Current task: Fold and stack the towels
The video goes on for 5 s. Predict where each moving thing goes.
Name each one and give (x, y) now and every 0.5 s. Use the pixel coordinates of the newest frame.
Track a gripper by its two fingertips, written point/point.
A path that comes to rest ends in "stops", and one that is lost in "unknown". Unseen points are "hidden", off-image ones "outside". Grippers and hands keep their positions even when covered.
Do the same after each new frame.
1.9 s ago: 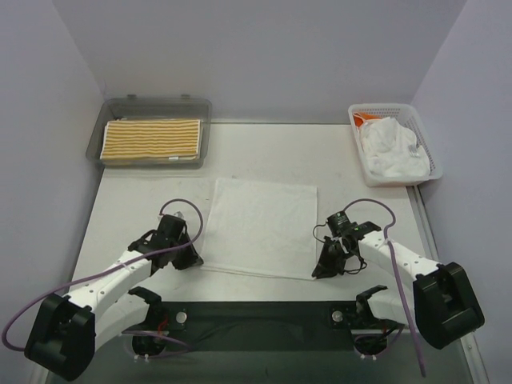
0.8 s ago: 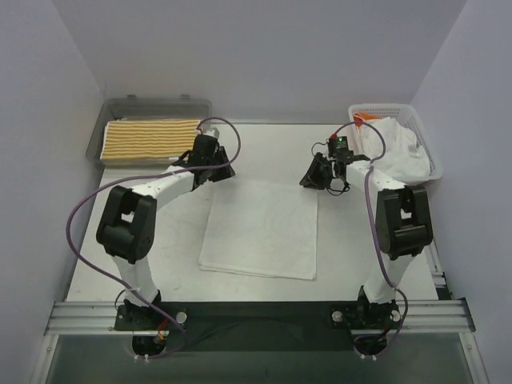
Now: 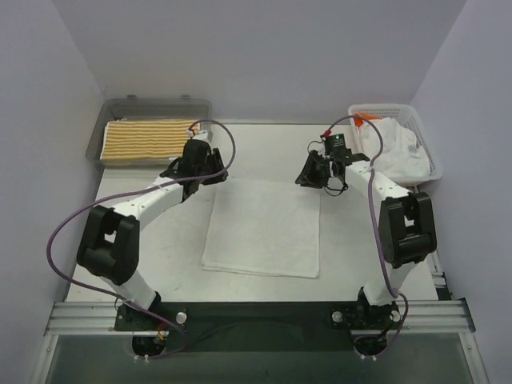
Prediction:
white towel: (263, 227) (265, 232) (265, 239) (265, 242) (265, 242) (265, 242) (265, 241) (264, 241) (263, 240) (264, 216) (262, 215)
robot's left gripper: (218, 175)/(227, 173) (218, 252)/(228, 251) (210, 250)/(226, 248) (196, 200)/(213, 195) (207, 192)/(221, 189) (207, 193)/(222, 190) (209, 193)/(224, 191) (215, 194)/(224, 193) (217, 193)/(217, 193) (219, 157)/(219, 157) (213, 184)/(213, 184)
robot's right gripper: (297, 182)/(300, 183) (291, 254)/(295, 254) (298, 227)/(309, 226) (314, 183)/(327, 185) (310, 187)/(319, 189) (310, 192)/(314, 194) (313, 194)/(313, 194) (313, 194)/(313, 194) (314, 194)/(314, 194) (318, 163)/(318, 163) (317, 180)/(317, 180)

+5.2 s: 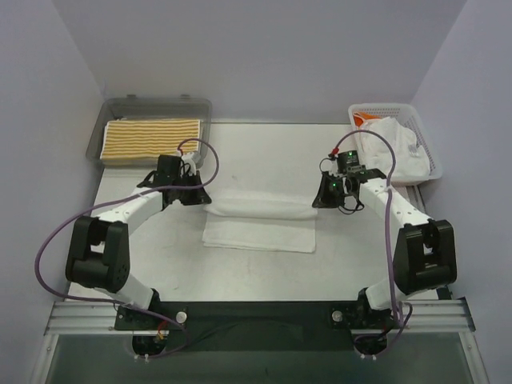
white towel: (260, 222) (258, 230) (257, 230) (256, 231) (256, 230) (256, 234) (256, 237) (255, 238) (260, 237) (262, 237) (265, 238)
robot's left gripper: (210, 200)/(210, 200) (205, 208)/(206, 208) (204, 232)/(204, 232) (205, 240)/(205, 240) (202, 217)/(202, 217) (201, 239)/(201, 239) (188, 237)/(206, 232) (205, 220)/(220, 216) (200, 212)/(217, 208) (211, 238)/(224, 235) (205, 249)/(216, 245)
robot's right gripper: (315, 204)/(315, 204) (316, 210)/(316, 211) (309, 236)/(309, 236) (308, 242)/(309, 242) (313, 221)/(313, 221) (312, 240)/(312, 240) (310, 230)/(321, 233) (293, 211)/(299, 212) (310, 211)/(315, 213) (301, 243)/(306, 245) (314, 249)/(318, 252)

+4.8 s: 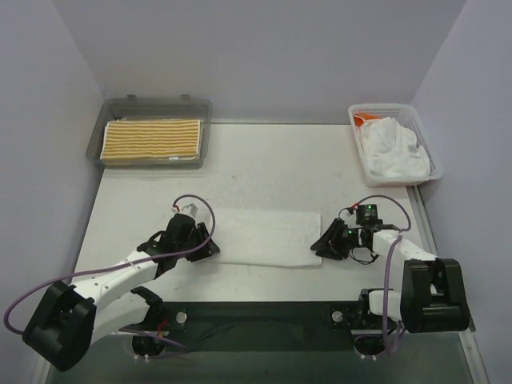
white towel: (265, 238) (265, 238) (271, 236) (274, 235) (274, 235) (274, 235) (277, 235) (285, 234) stops
robot's left gripper: (209, 252)/(218, 249) (209, 225)/(220, 222) (216, 226)/(227, 221) (210, 219)/(225, 214) (145, 217)/(166, 204) (142, 227)/(163, 213) (157, 226)/(177, 213) (193, 226)/(210, 211) (199, 227)/(214, 212) (218, 232)/(234, 219) (229, 233)/(244, 220)
robot's right gripper: (312, 250)/(316, 253) (316, 212)/(319, 214) (312, 217)/(315, 219) (313, 192)/(321, 194) (229, 236)/(245, 221) (213, 262)/(226, 245) (224, 251)/(225, 251) (237, 250)/(237, 250) (241, 247)/(242, 246) (239, 245)/(240, 244) (238, 243)/(239, 242)

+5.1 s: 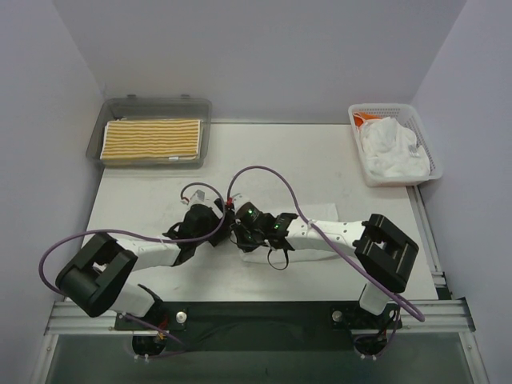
white towel: (288, 233) (287, 233) (284, 234) (277, 231) (259, 211) (232, 159) (204, 128) (185, 125) (173, 127) (163, 129) (158, 131)
robot's left gripper: (230, 233)/(245, 219) (239, 234)/(241, 232) (236, 234)/(238, 233) (229, 220)/(232, 219) (221, 190)/(223, 189) (209, 131)/(211, 131) (170, 107)/(172, 107) (145, 107)/(147, 106) (127, 112)/(129, 111) (119, 110)/(122, 109) (111, 115)/(114, 114)
robot's right gripper: (238, 243)/(239, 243) (238, 244)/(239, 244) (240, 242)/(260, 227) (311, 230)/(339, 227) (320, 228)/(349, 229) (317, 231)/(344, 231) (313, 228)/(341, 227) (309, 223)/(337, 222) (303, 222)/(331, 220) (302, 222)/(329, 219) (300, 222)/(327, 219)

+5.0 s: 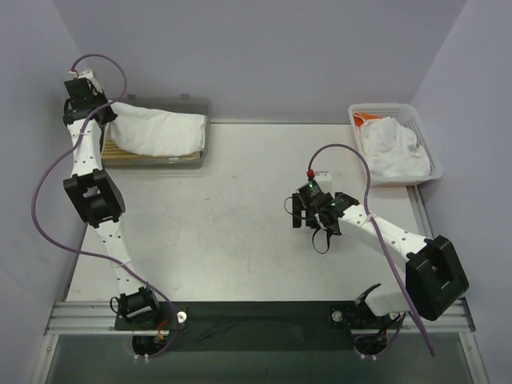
robot's left gripper: (111, 115)/(114, 114) (110, 114)/(111, 114) (108, 113)/(108, 113) (103, 115)/(108, 114) (94, 123)/(119, 115) (171, 111)/(192, 110) (189, 131)/(206, 131) (199, 136)/(210, 134) (202, 126)/(203, 126) (206, 145)/(206, 145) (208, 153)/(209, 153)

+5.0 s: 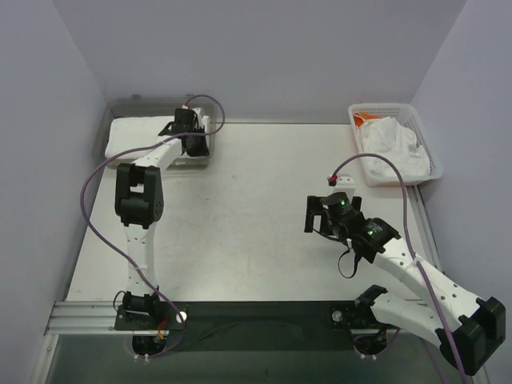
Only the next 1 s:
robot's left gripper: (208, 153)/(209, 153) (170, 115)/(192, 112) (108, 207)/(140, 197)
robot's right gripper: (306, 219)/(334, 217) (333, 206)/(365, 206) (367, 215)/(402, 217)

